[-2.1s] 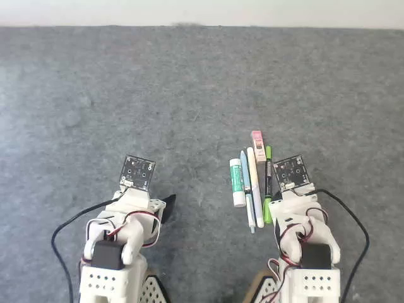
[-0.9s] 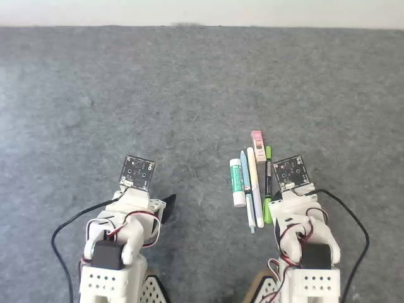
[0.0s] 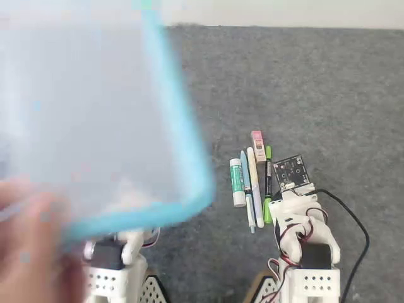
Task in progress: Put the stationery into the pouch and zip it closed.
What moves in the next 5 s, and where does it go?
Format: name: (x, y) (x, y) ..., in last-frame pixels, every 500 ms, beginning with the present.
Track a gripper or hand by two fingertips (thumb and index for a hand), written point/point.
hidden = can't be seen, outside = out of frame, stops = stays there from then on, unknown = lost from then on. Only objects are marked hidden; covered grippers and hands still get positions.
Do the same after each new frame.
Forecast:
blue-trimmed mesh zipper pouch: (92, 107) (202, 129) (213, 114) (222, 101) stops
human hand: (54, 197)/(28, 183) (183, 162)/(165, 163) (195, 177)/(183, 163) (205, 189)/(202, 162) (205, 188)/(213, 158) outside outside outside outside outside outside

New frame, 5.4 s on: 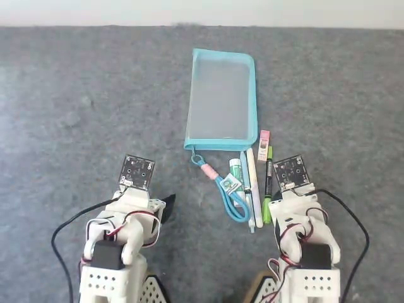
right gripper: (278, 191)/(289, 186) (278, 191)/(289, 186) (278, 191)/(289, 186) (265, 187)/(276, 181) (243, 180)/(253, 172) (221, 173)/(231, 164) (200, 169)/(211, 158) (200, 177)/(213, 165) (203, 176)/(213, 166) (207, 174)/(212, 169) (214, 171)/(218, 167)

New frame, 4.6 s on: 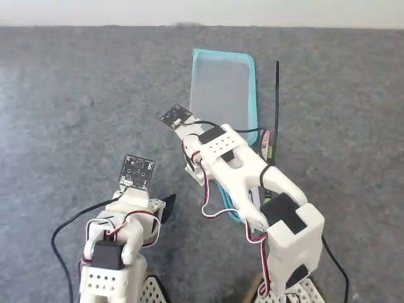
blue-trimmed mesh zipper pouch: (222, 101) (224, 104) (226, 109) (226, 112) (226, 116) (227, 117) (227, 117) (227, 117) (225, 114) (221, 112) (223, 115)
left gripper: (139, 186)/(175, 194) (139, 186)/(175, 194) (139, 186)/(175, 194) (135, 161)/(172, 169) (132, 137)/(169, 144) (155, 140)/(199, 154) (159, 141)/(202, 155) (163, 141)/(206, 158) (155, 141)/(198, 155) stops
right gripper: (208, 173)/(212, 169) (216, 170)/(220, 167) (215, 152)/(219, 148) (214, 155)/(218, 151) (213, 158)/(217, 155) (215, 158)/(219, 155) (216, 159)/(220, 155) (217, 158)/(220, 155) (208, 170)/(211, 167) (220, 162)/(224, 158) (220, 162)/(224, 158)

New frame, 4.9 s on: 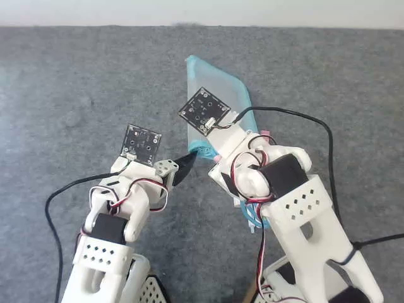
blue-trimmed mesh zipper pouch: (221, 114) (229, 119) (229, 119) (228, 122) (221, 119) (226, 118) (226, 119) (221, 120) (217, 121) stops
pink eraser box: (264, 145) hidden hidden hidden (264, 145) (264, 145) (267, 145) (271, 145) (275, 145) stops
light blue pen: (248, 191) (248, 191) (248, 191) (248, 191) (248, 191) (248, 191) (250, 191) (252, 192) (255, 192) (257, 192) (258, 192)
left gripper: (153, 138)/(197, 151) (160, 142)/(203, 158) (165, 140)/(206, 157) (173, 144)/(213, 165) (168, 141)/(201, 155) (162, 143)/(187, 150) (157, 146)/(180, 151) (150, 149)/(177, 154) (147, 152)/(176, 159) (155, 158)/(179, 166) (164, 164)/(182, 173)
right gripper: (220, 162)/(224, 158) (220, 162)/(224, 158) (220, 162)/(224, 158) (218, 168)/(221, 164) (217, 171)/(221, 167) (217, 172)/(221, 168) (218, 175)/(222, 171) (220, 178)/(224, 174) (222, 181)/(226, 178) stops

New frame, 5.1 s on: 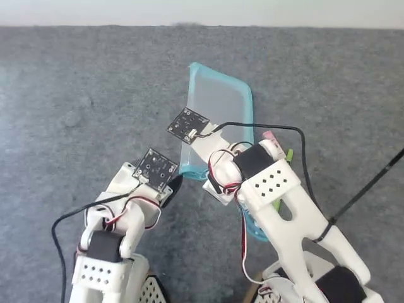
blue-trimmed mesh zipper pouch: (217, 124) (224, 122) (226, 121) (226, 121) (227, 121) (225, 120) (221, 120) (217, 122) (213, 124) (213, 122) (211, 120)
left gripper: (165, 165)/(182, 174) (159, 161)/(182, 170) (161, 157)/(187, 166) (165, 152)/(193, 162) (170, 147)/(200, 159) (173, 146)/(194, 154) (173, 145)/(186, 149) (169, 142)/(177, 145) (167, 140)/(170, 141) (166, 140)/(169, 141) (157, 139)/(160, 140)
right gripper: (220, 184)/(223, 180) (226, 174)/(230, 170) (223, 169)/(227, 165) (217, 165)/(221, 161) (212, 161)/(216, 157) (206, 165)/(210, 162) (215, 164)/(219, 160) (235, 157)/(239, 154) (249, 153)/(253, 149) (241, 158)/(244, 154) (257, 149)/(261, 145)

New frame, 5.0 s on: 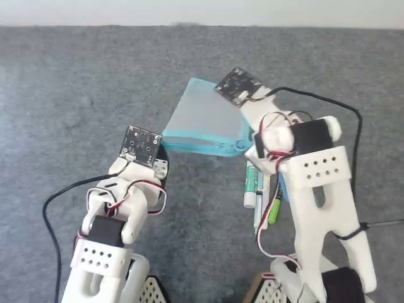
blue-trimmed mesh zipper pouch: (211, 120) (223, 127) (220, 136) (220, 136) (220, 136) (220, 136) (220, 134) (219, 131) (219, 129) (222, 127) (218, 131)
left gripper: (157, 139)/(160, 140) (160, 145)/(167, 148) (156, 154)/(175, 160) (115, 148)/(138, 148) (116, 148)/(138, 148) (116, 148)/(139, 148) (117, 148)/(139, 148) (117, 148)/(140, 148) (122, 149)/(146, 151) (146, 154)/(177, 162) (148, 149)/(184, 163)
right gripper: (257, 149)/(261, 145) (250, 157)/(258, 150) (237, 174)/(253, 160) (221, 197)/(237, 183) (220, 200)/(235, 186) (223, 198)/(235, 187) (225, 192)/(235, 183) (228, 186)/(235, 180) (231, 178)/(235, 174) (234, 163)/(238, 160) (229, 166)/(233, 163)

